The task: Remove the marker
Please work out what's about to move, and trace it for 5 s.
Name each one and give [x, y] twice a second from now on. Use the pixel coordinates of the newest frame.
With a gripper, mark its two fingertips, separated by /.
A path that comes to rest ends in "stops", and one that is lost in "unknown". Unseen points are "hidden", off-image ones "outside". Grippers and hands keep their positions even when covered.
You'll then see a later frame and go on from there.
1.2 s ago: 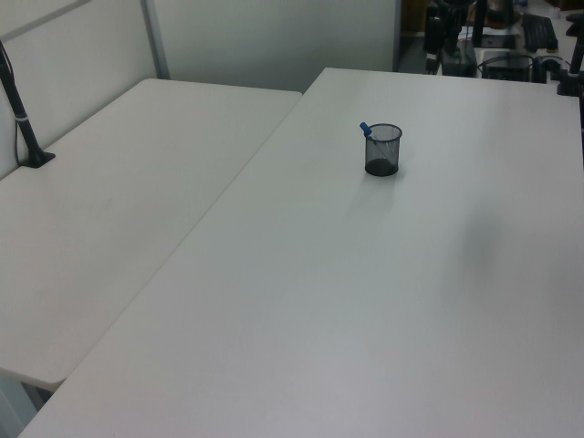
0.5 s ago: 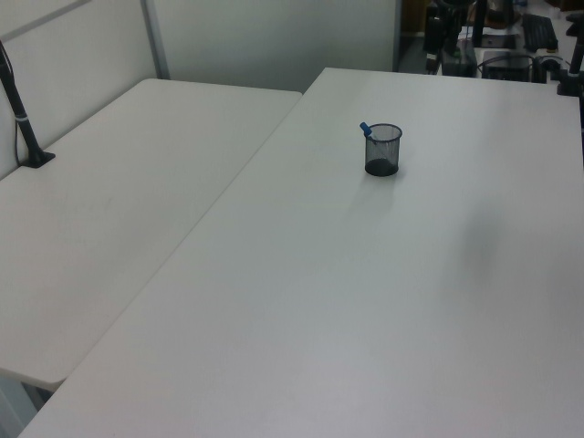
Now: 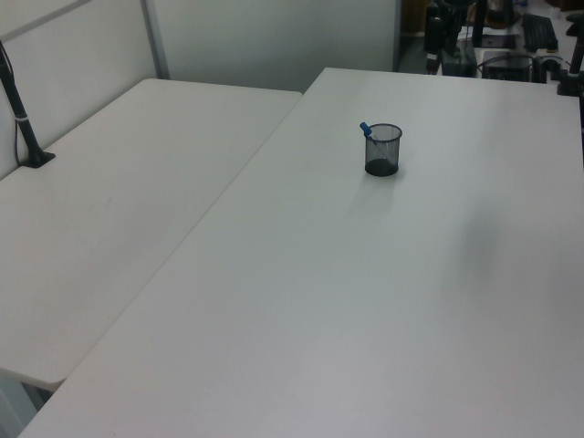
blue and white marker: [379, 147] [379, 147] [379, 147] [379, 147] [379, 147] [379, 147] [379, 143] [392, 108] [416, 105] [412, 191] [414, 232]
gripper: [447, 51]/[431, 69] [438, 43]/[435, 65] [393, 63]/[387, 86] [376, 96]/[369, 115] [366, 117]/[357, 134] [361, 126]/[359, 132] [361, 124]/[359, 128] [372, 79]/[370, 83] [392, 78]/[390, 81] [386, 167]/[381, 170] [389, 216]/[384, 220]

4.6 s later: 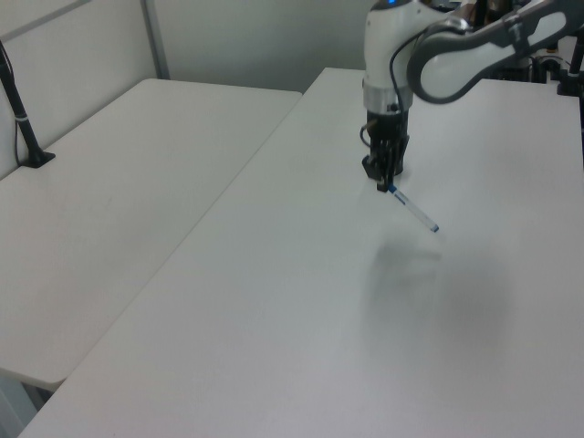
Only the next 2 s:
blue and white marker: [412, 207] [415, 243] [415, 244] [417, 241] [420, 237]
gripper: [386, 187]/[382, 190] [389, 220]/[383, 226] [387, 184]/[364, 207] [418, 99]/[390, 117] [453, 53]/[428, 69]

